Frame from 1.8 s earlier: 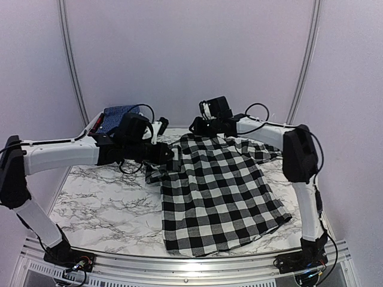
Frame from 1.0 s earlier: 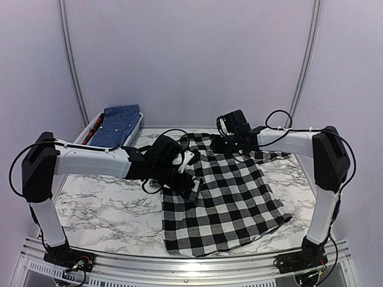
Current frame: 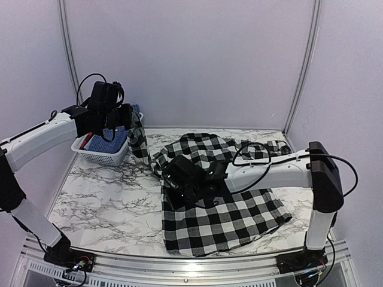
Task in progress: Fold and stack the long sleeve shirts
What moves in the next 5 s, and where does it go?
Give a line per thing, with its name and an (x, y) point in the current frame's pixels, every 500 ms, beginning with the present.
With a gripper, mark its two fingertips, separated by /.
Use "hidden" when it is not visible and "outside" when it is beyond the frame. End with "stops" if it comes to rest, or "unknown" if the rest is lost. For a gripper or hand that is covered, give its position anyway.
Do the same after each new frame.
black and white plaid shirt: (214, 190) (214, 190) (214, 190) (213, 189) (212, 188) (213, 181) (220, 182) (227, 186) (228, 186) (229, 188) (232, 192)
robot's left gripper: (127, 114)/(127, 114) (124, 117)/(124, 117) (123, 119)/(123, 119) (122, 118)/(122, 118) (113, 111)/(113, 111) (136, 82)/(136, 82) (185, 84)/(185, 84) (210, 98)/(210, 98) (218, 91)/(218, 91) (223, 108)/(223, 108) (225, 146)/(225, 146)
robot's right gripper: (167, 200)/(176, 196) (159, 245)/(170, 241) (161, 250)/(170, 246) (165, 248)/(169, 247) (162, 244)/(162, 244) (185, 240)/(185, 240) (212, 238)/(212, 238) (222, 241)/(222, 241) (225, 237)/(227, 236) (216, 216)/(233, 216) (235, 193)/(251, 196)

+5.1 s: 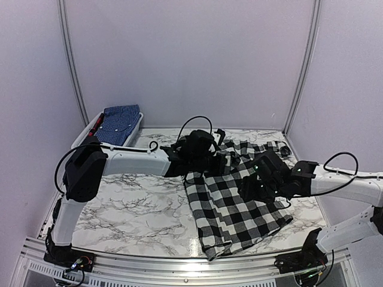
robot's left gripper: (225, 161)/(226, 161) (208, 157)/(225, 164) (181, 169)/(198, 173) (171, 166)/(187, 167) (178, 149)/(186, 148) (178, 150)/(182, 148) (178, 145)/(182, 142) (178, 145)/(182, 142) (178, 145)/(182, 142) (176, 129)/(182, 126) (188, 152)/(193, 150)
robot's right gripper: (239, 190)/(255, 194) (239, 177)/(253, 179) (244, 185)/(254, 186) (246, 184)/(254, 186) (248, 180)/(248, 180) (240, 148)/(240, 148) (215, 169)/(215, 169) (222, 206)/(222, 206) (226, 216)/(226, 216) (224, 212)/(233, 213) (220, 212)/(221, 212)

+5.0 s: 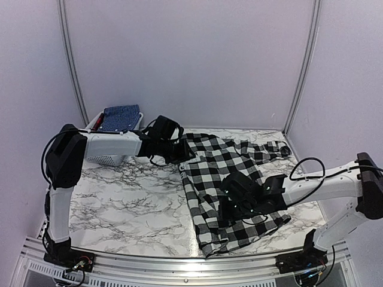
black and white plaid shirt: (230, 191) (230, 191) (230, 191) (230, 191) (230, 191) (230, 191) (221, 192) (207, 191) (197, 190) stops
robot's left gripper: (189, 157)/(194, 155) (185, 178)/(189, 176) (180, 175)/(185, 173) (174, 144)/(180, 141) (171, 153)/(177, 151) (176, 154)/(178, 154) (174, 152)/(174, 152) (159, 143)/(159, 143) (152, 124)/(166, 120) (161, 120)/(177, 117) (196, 170)/(209, 172)
robot's right gripper: (219, 213)/(220, 214) (205, 238)/(207, 238) (202, 238)/(209, 236) (200, 234)/(208, 231) (200, 240)/(210, 237) (202, 251)/(210, 247) (187, 246)/(187, 246) (143, 239)/(144, 239) (140, 229)/(160, 222) (201, 179)/(218, 179) (244, 158)/(256, 162)

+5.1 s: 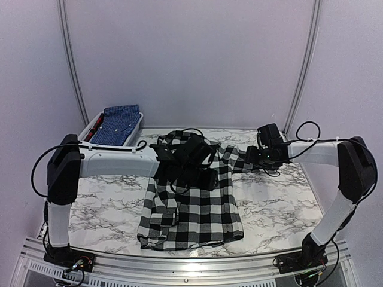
black and white plaid shirt: (197, 191) (197, 191) (197, 191) (197, 191) (197, 191) (196, 190) (195, 189) (195, 189) (194, 189) (190, 188) (183, 188)
robot's left gripper: (207, 181)/(218, 184) (233, 220)/(242, 224) (232, 228)/(241, 234) (237, 227)/(244, 232) (238, 231)/(243, 234) (239, 226)/(239, 226) (236, 213)/(236, 213) (238, 214)/(238, 214) (235, 220)/(235, 220) (220, 212)/(220, 212) (193, 215)/(193, 215)
robot's right gripper: (245, 158)/(257, 162) (254, 156)/(265, 160) (256, 155)/(267, 159) (255, 155)/(267, 159) (255, 155)/(266, 159) (256, 158)/(267, 161) (267, 151)/(278, 155) (270, 159)/(279, 162) (272, 154)/(272, 154) (246, 116)/(246, 116) (191, 102)/(191, 102)

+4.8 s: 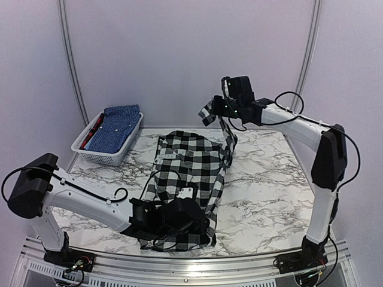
black and white plaid shirt: (185, 188) (180, 189) (176, 189) (173, 190) (171, 191) (171, 193) (171, 196) stops
robot's left gripper: (205, 217)/(205, 217) (183, 219)/(183, 219) (178, 222)/(178, 222) (172, 226)/(172, 226) (167, 229)/(168, 228) (153, 221)/(165, 218) (166, 205)/(174, 204) (167, 228)/(174, 227) (164, 190)/(173, 187) (175, 177)/(186, 177) (178, 184)/(189, 185)
robot's right gripper: (213, 107)/(213, 107) (172, 113)/(172, 113) (161, 108)/(161, 108) (157, 96)/(157, 96) (157, 104)/(157, 104) (173, 118)/(173, 118) (183, 148)/(183, 148) (186, 157)/(192, 160) (189, 151)/(202, 151) (215, 166)/(227, 166) (218, 167)/(229, 166)

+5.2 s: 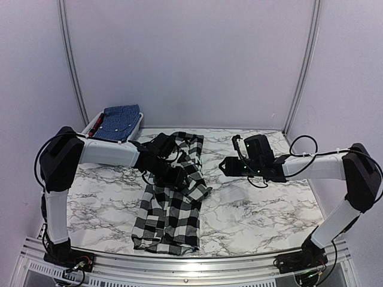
robot's left gripper: (179, 185)/(189, 186) (185, 188)/(187, 189) (178, 147)/(178, 147) (175, 155)/(175, 155) (183, 189)/(183, 189) (181, 223)/(181, 223) (183, 216)/(188, 232) (179, 187)/(183, 191) (183, 221)/(187, 222) (184, 195)/(189, 196) (166, 140)/(171, 140)
robot's right gripper: (219, 166)/(231, 166) (219, 167)/(230, 167) (219, 166)/(230, 166) (218, 163)/(229, 163) (213, 158)/(224, 158) (210, 161)/(221, 161) (210, 162)/(221, 162) (193, 176)/(197, 175) (192, 202)/(194, 201) (193, 177)/(196, 177) (189, 147)/(192, 148)

